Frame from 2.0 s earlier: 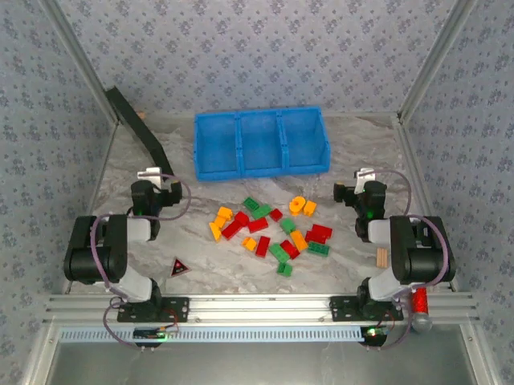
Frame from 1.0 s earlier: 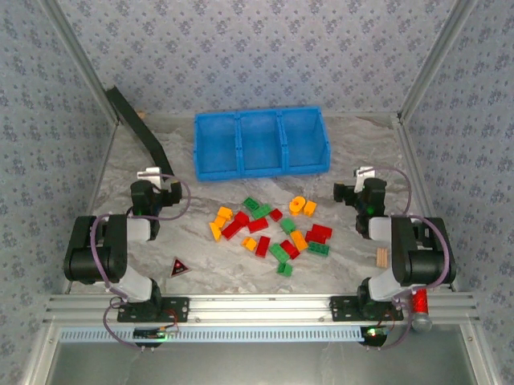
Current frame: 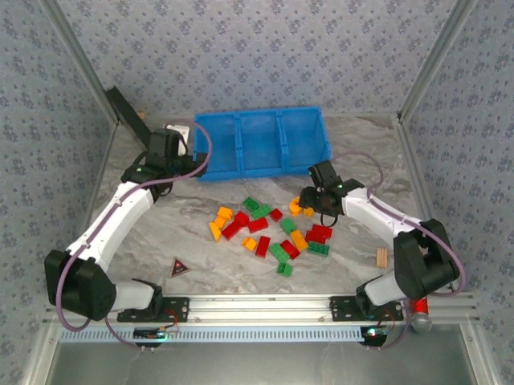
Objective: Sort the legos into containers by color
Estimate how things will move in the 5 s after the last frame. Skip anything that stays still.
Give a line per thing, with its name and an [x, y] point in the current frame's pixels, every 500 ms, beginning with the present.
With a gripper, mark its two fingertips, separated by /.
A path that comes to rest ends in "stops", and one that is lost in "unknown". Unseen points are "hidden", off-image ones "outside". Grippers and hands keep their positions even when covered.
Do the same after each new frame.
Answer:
small yellow brick: [310, 209] [309, 208] [308, 206] [309, 205] hidden hidden hidden [301, 153] hidden hidden [301, 152]
long red brick: [231, 230] [231, 230] [231, 230] [231, 230] [231, 230] [231, 230] hidden hidden [231, 230] [231, 232] [227, 217]
robot's left gripper: [170, 154]/[200, 158] [167, 157]/[198, 161] [166, 159]/[197, 163] [165, 157]/[196, 161] [170, 188]/[199, 188] [220, 226]/[243, 234] [227, 232]/[244, 241] [229, 227]/[245, 237] [225, 224]/[241, 232] [230, 228]/[240, 233] [232, 220]/[239, 223]
robot's right gripper: [306, 201]/[324, 207] [305, 208]/[322, 211] [302, 203]/[320, 205] [309, 205]/[319, 206] [317, 197]/[326, 197] [301, 149]/[309, 148] [295, 141]/[303, 141] [294, 146]/[307, 146] [298, 152]/[310, 152] [307, 166]/[319, 166] [323, 214]/[344, 218]

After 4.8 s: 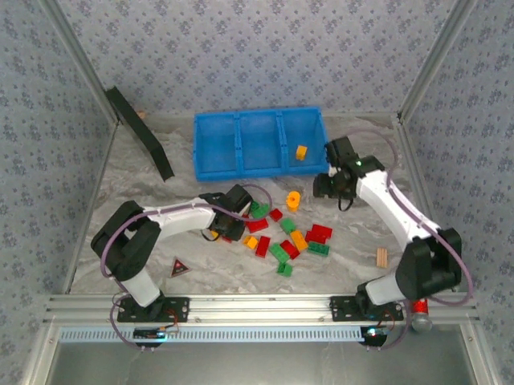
long red brick: [230, 233] [223, 194] [215, 156] [218, 158] [216, 162] [215, 164] [215, 164] hidden hidden [215, 164] [215, 164]
long dark green brick: [318, 249] [318, 249] [318, 249] [318, 249] [319, 251] [321, 251] [314, 259] [303, 276] [304, 277] [304, 278] [310, 269]
robot's left gripper: [230, 229]/[237, 233] [228, 183]/[236, 186] [213, 152]/[220, 153] [215, 155]/[222, 156] [210, 156]/[222, 157] [209, 157]/[225, 158] [203, 151]/[221, 152] [195, 181]/[215, 181] [199, 202]/[220, 202] [200, 206]/[221, 206] [202, 210]/[223, 209]
robot's right gripper: [320, 191]/[337, 192] [320, 236]/[343, 245] [310, 240]/[332, 249] [312, 241]/[332, 250] [315, 246]/[329, 251] [316, 246]/[322, 249] [321, 228]/[324, 229] [300, 162]/[303, 162] [299, 242]/[321, 238] [296, 277]/[317, 270] [305, 273]/[313, 270]

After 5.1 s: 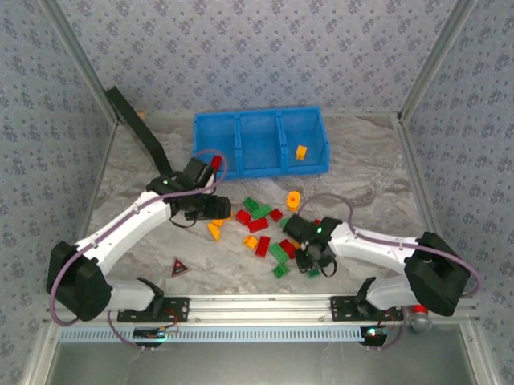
long dark green brick: [312, 267] hidden hidden [263, 147] [256, 153] stops
short red brick: [243, 217] hidden hidden [243, 217] [242, 218] [237, 222] [234, 225] hidden hidden [220, 156] [220, 156]
robot's left gripper: [205, 213]/[226, 212] [228, 229]/[248, 224] [231, 231]/[249, 222] [232, 223]/[248, 212] [233, 224]/[247, 213] [231, 226]/[241, 218] [230, 227]/[238, 223] [224, 155]/[232, 152] [213, 146]/[221, 144] [214, 158]/[224, 154] [209, 155]/[225, 150]
robot's right gripper: [305, 266]/[313, 264] [271, 163]/[279, 160] [259, 139]/[266, 136] [259, 142]/[267, 139] [254, 146]/[267, 141] [262, 142]/[272, 138] [299, 170]/[318, 169] [293, 186]/[314, 191] [288, 195]/[308, 199] [289, 198]/[303, 200] [292, 197]/[303, 199]

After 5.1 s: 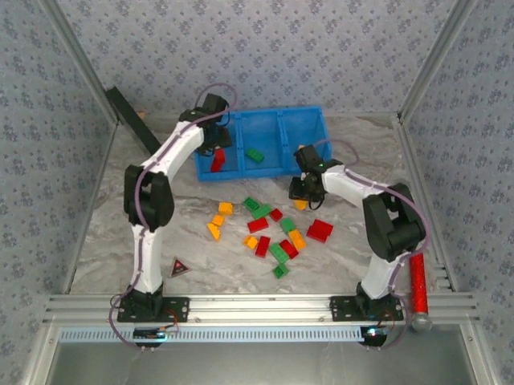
rounded yellow brick with hole: [300, 200] [315, 150] [307, 148] [305, 155] [300, 159] [296, 160] stops
short dark green brick: [251, 205] [251, 205] [251, 205] [251, 205] [250, 205] [253, 192] [257, 168] [257, 154] [260, 158] [271, 161] [273, 161]
robot's left gripper: [207, 149]/[224, 144] [223, 186]/[241, 180] [235, 206]/[254, 198] [242, 209]/[261, 200] [242, 208]/[255, 201] [247, 206]/[253, 203] [252, 145]/[259, 142] [250, 144]/[257, 142] [254, 157]/[264, 153] [253, 150]/[267, 147] [246, 164]/[265, 167]
robot's right gripper: [295, 195]/[306, 196] [310, 143]/[322, 144] [302, 144]/[312, 145] [298, 152]/[313, 152] [298, 152]/[316, 152] [302, 213]/[324, 210] [291, 234]/[307, 230] [291, 238]/[304, 235] [295, 238]/[302, 236] [300, 215]/[307, 214] [302, 153]/[308, 153]

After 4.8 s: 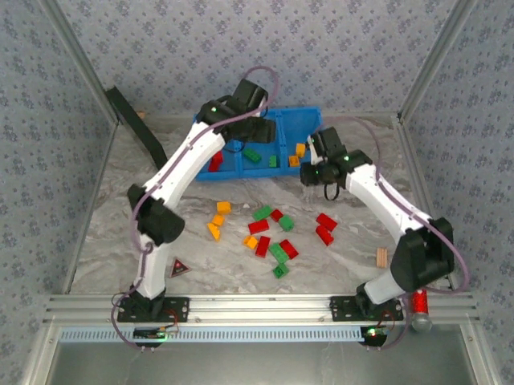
long red brick: [263, 246] [263, 246] hidden hidden hidden [261, 247] [257, 242] [240, 201] [223, 168] [220, 159] [222, 161]
robot's left gripper: [250, 133]/[268, 134] [237, 219]/[254, 223] [251, 243]/[267, 247] [252, 252]/[267, 256] [251, 255]/[266, 259] [255, 249]/[267, 252] [254, 247]/[262, 249] [241, 208]/[250, 209] [216, 164]/[224, 163] [219, 159]/[226, 157] [214, 160]/[227, 157]
robot's right gripper: [305, 176]/[311, 176] [298, 143]/[304, 143] [298, 145]/[304, 145] [295, 148]/[307, 148] [297, 144]/[311, 143] [304, 157]/[320, 156] [316, 193]/[334, 192] [312, 202]/[330, 202] [282, 220]/[299, 216] [251, 242]/[269, 232] [216, 241]/[234, 229]

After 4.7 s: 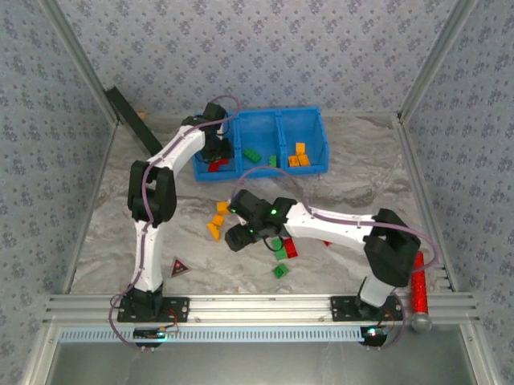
sloped yellow brick: [214, 231] hidden hidden hidden hidden [210, 230] hidden hidden hidden [289, 159] [304, 147]
robot's left gripper: [219, 159]/[228, 157] [212, 157]/[227, 153] [203, 134]/[219, 129] [171, 151]/[188, 145] [163, 165]/[180, 158] [156, 163]/[174, 156] [154, 166]/[171, 159] [154, 168]/[171, 160] [166, 178]/[183, 172] [227, 202]/[244, 206] [249, 218]/[269, 223]
robot's right gripper: [233, 241]/[251, 230] [212, 242]/[229, 230] [206, 242]/[220, 232] [215, 241]/[220, 236] [225, 236]/[233, 231] [206, 232]/[216, 217] [207, 237]/[213, 223] [211, 233]/[213, 228] [236, 204]/[239, 199] [298, 154]/[304, 152] [301, 138]/[306, 138]

